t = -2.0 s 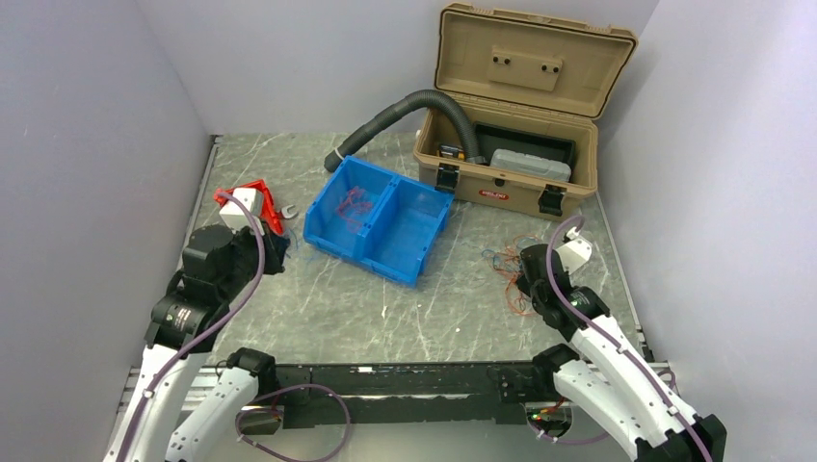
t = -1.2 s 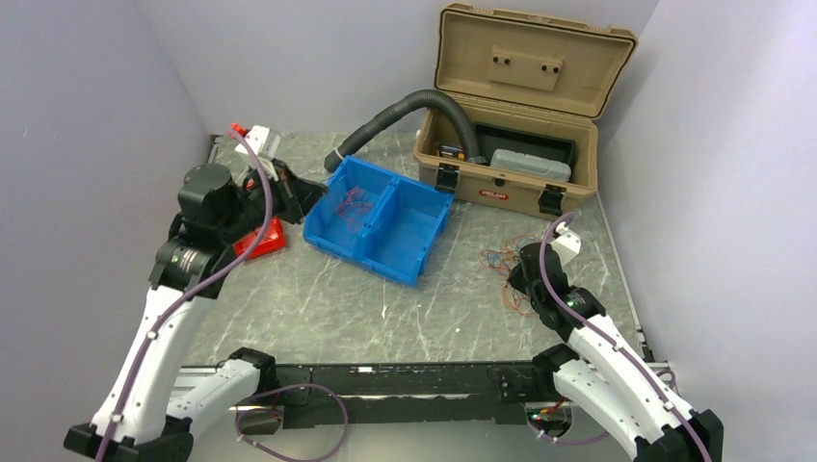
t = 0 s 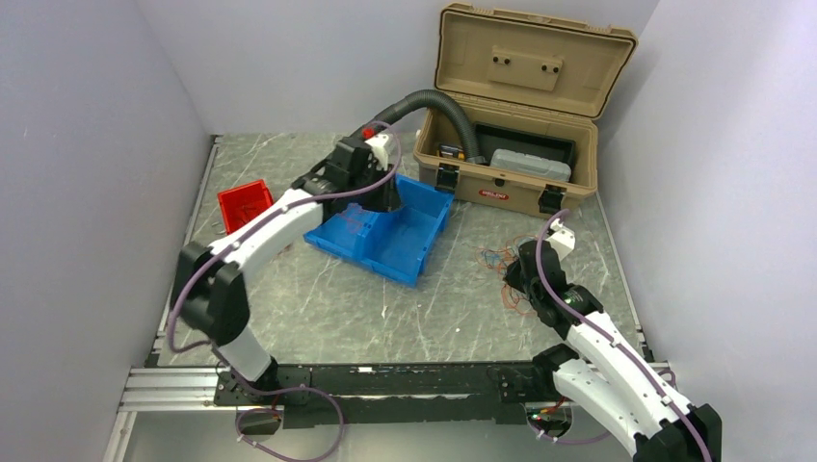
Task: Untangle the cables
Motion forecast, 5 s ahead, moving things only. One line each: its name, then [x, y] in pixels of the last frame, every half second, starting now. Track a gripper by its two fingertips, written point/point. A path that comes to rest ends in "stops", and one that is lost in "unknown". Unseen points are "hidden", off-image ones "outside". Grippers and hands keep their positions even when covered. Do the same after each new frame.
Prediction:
long black cable: [514, 273] [486, 282] [458, 293] [431, 309] [421, 315] [421, 315] [423, 307] [429, 294] [435, 288] [437, 284] [433, 277]
orange cable: [508, 277] [487, 288] [465, 299] [440, 313] [431, 318] [431, 318] [433, 308] [442, 291] [449, 284] stops
long blue cable: [504, 262] [489, 279] [474, 293] [460, 298] [454, 300] [452, 301] [456, 293] [464, 279] [463, 265] [458, 254] [478, 268]
robot's left gripper: [394, 204]/[403, 205] [373, 204]/[402, 219] [370, 247]/[393, 266] [374, 249]/[396, 269] [380, 266]/[404, 286] [390, 291]/[413, 309] [383, 287]/[408, 305] [379, 274]/[403, 295] [394, 258]/[416, 283] [433, 251]/[450, 268] [415, 254]/[415, 254]
robot's right gripper: [511, 266]/[512, 267] [474, 268]/[475, 268] [422, 283]/[425, 282] [429, 277]/[453, 270] [450, 277]/[477, 277] [439, 297]/[462, 296] [450, 301]/[452, 301] [466, 267]/[466, 267] [466, 255]/[467, 255] [462, 258]/[463, 258] [498, 264]/[498, 264]

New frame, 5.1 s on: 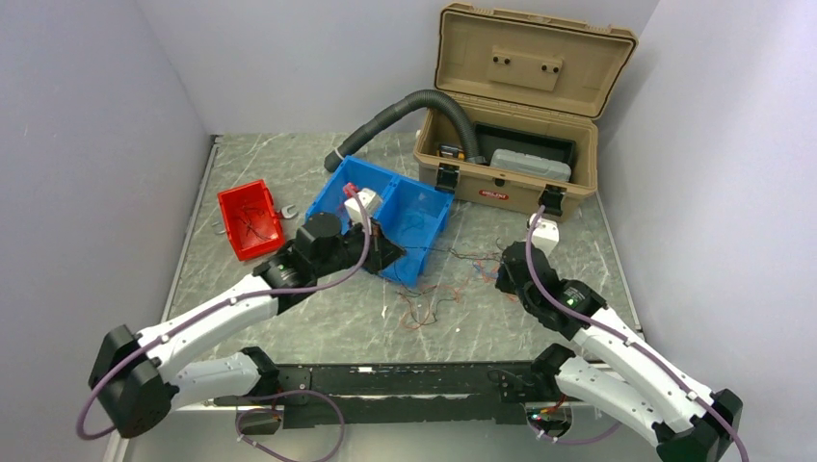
long black cable: [433, 276] [416, 276] [414, 278] [411, 279] [395, 277] [383, 274] [382, 275] [372, 275] [358, 273] [344, 272] [338, 284]
orange cable: [449, 288] [439, 295] [435, 299] [431, 303] [412, 304] [395, 305] [394, 305] [417, 301] [449, 295] [480, 289] [475, 297]
long blue cable: [483, 271] [458, 266] [451, 268] [444, 272] [429, 278] [419, 286] [419, 288] [442, 287] [473, 285] [503, 282] [473, 313]
robot's left gripper: [405, 251]/[405, 251] [378, 250]/[378, 250] [386, 261]/[386, 261] [387, 261]/[387, 261] [356, 233]/[356, 233] [368, 245]/[368, 245] [365, 246]/[365, 246] [321, 232]/[321, 232] [271, 230]/[271, 230] [211, 241]/[211, 241] [240, 240]/[240, 240]
robot's right gripper: [502, 268]/[504, 269] [493, 266]/[525, 276] [450, 276]/[483, 274] [431, 285]/[456, 280] [495, 274]/[495, 274] [444, 270]/[466, 267] [409, 286]/[425, 276] [457, 261]/[458, 261] [543, 281]/[544, 281] [576, 289]/[576, 290] [550, 266]/[562, 277]

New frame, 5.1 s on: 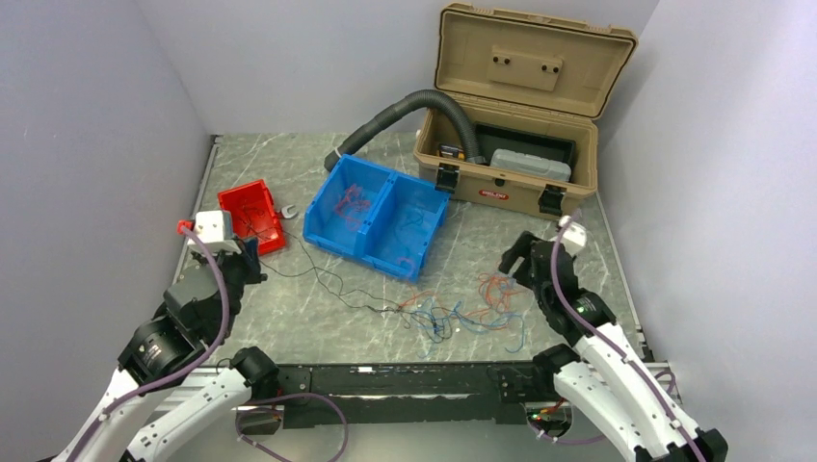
long black cable: [342, 287] [342, 287] [342, 287] [333, 288] [325, 290] [316, 291] [320, 288] [325, 284] [339, 289] [344, 298] [340, 302]
long blue cable: [462, 323] [462, 323] [460, 330] [480, 323] [501, 316] [522, 308] [524, 312] stops
robot's left gripper: [255, 236]/[255, 236] [266, 234]/[266, 234] [264, 234]/[264, 234] [214, 241]/[214, 241] [169, 259]/[169, 259] [218, 244]/[218, 244] [253, 233]/[253, 233] [253, 231]/[253, 231] [269, 230]/[269, 230] [337, 237]/[368, 260] [306, 263]/[345, 265]
robot's right gripper: [505, 254]/[533, 267] [429, 306]/[457, 294] [424, 324]/[436, 316] [495, 271]/[496, 271] [562, 280]/[562, 281] [537, 266]/[555, 279] [445, 278]/[473, 270] [426, 299]/[447, 288] [436, 274]/[436, 273] [435, 253]/[436, 252] [482, 252]/[521, 260]

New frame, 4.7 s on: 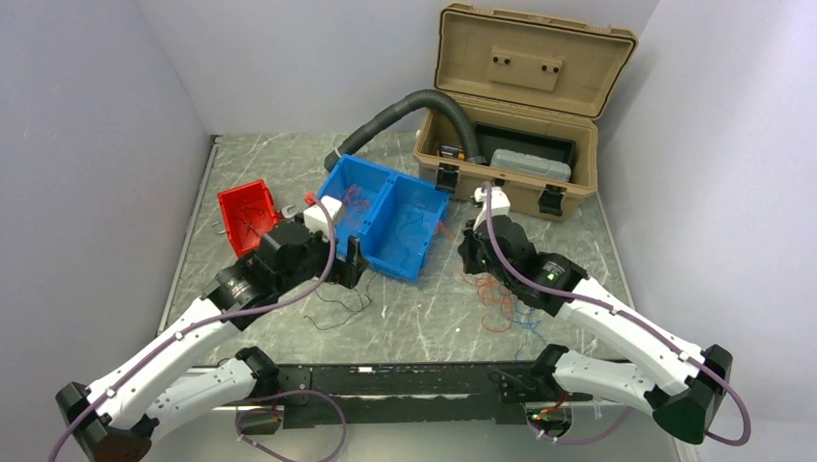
long black cable: [340, 302] [340, 302] [338, 300] [335, 295] [327, 288] [308, 277] [336, 299] [359, 315] [365, 318] [365, 320] [370, 302]
robot's left gripper: [333, 245]/[366, 261] [298, 287]/[335, 281] [300, 288]/[331, 276] [304, 277]/[310, 274] [298, 268]/[298, 268] [277, 224]/[277, 224] [329, 255]/[329, 255] [361, 271]/[361, 271] stops
robot's right gripper: [461, 248]/[462, 248] [469, 254]/[506, 258] [455, 252]/[490, 249] [461, 247]/[496, 244] [461, 247]/[496, 244] [447, 250]/[480, 242] [401, 272]/[416, 239] [365, 286]/[374, 244] [340, 287]/[347, 241] [336, 289]/[345, 248] [344, 281]/[346, 270]

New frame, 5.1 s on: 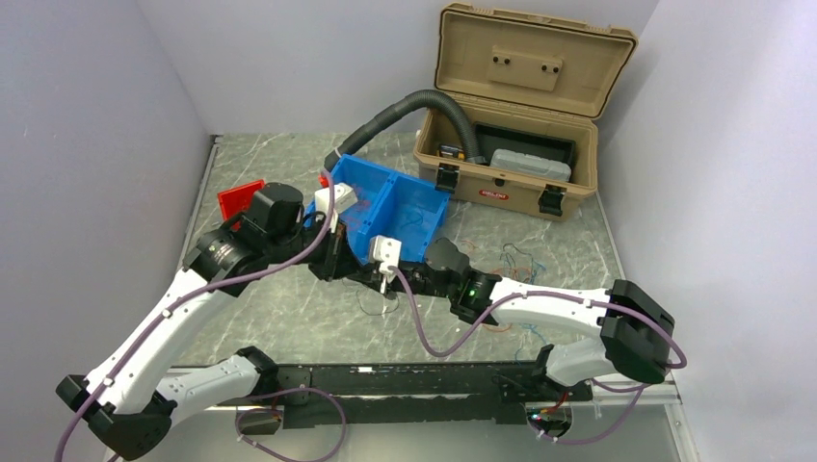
long black cable: [371, 294] [375, 304] [383, 272] [380, 273] [371, 273] [362, 281] [338, 275] [300, 252] [265, 228] [259, 223] [265, 221]
robot's left gripper: [364, 269]/[364, 269] [345, 252]/[371, 271] [330, 248]/[357, 269] [352, 220]/[377, 245] [390, 231]/[411, 255] [399, 235]/[399, 235] [380, 250]/[380, 250] [305, 227]/[305, 227] [259, 202]/[259, 202] [250, 215]/[250, 215] [257, 219]/[273, 217]
robot's right gripper: [346, 278]/[346, 277] [348, 280]/[348, 280] [368, 233]/[368, 232] [359, 226]/[359, 225] [359, 223]/[360, 222] [364, 212]/[364, 212] [370, 221]/[385, 211] [389, 223]/[412, 212] [403, 218]/[427, 206] [420, 215]/[443, 204] [422, 217]/[444, 206]

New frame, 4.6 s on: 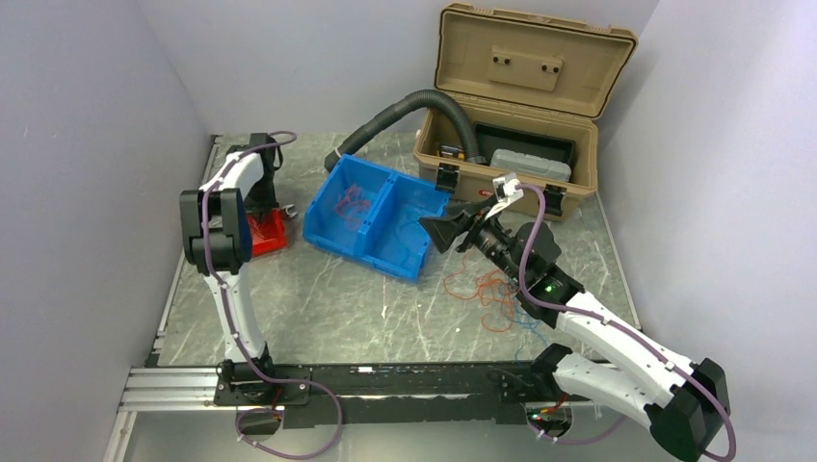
orange cable: [486, 297] [486, 297] [486, 297] [486, 297] [486, 297] [486, 297] [486, 293] [496, 284] [502, 283] stops
long blue cable: [526, 318] [526, 318] [526, 318] [526, 318] [526, 313] [526, 310] [523, 307] [522, 302] [522, 301] [522, 301] [530, 302]
robot's left gripper: [259, 224]/[259, 224] [251, 206]/[271, 203] [251, 205]/[272, 200] [269, 218]/[306, 211] [340, 260]/[371, 266] [366, 249]/[393, 266] [383, 252]/[407, 272] [448, 251]/[468, 274] [481, 248]/[496, 269] [497, 231]/[508, 248] [485, 219]/[485, 219]
robot's right gripper: [421, 218]/[443, 206] [421, 218]/[443, 207] [420, 220]/[442, 208] [434, 231]/[460, 222] [481, 241]/[512, 249] [502, 263]/[521, 273] [509, 276]/[510, 276] [519, 240]/[519, 240] [525, 239]/[526, 239] [523, 236]/[524, 237] [552, 240]/[553, 241]

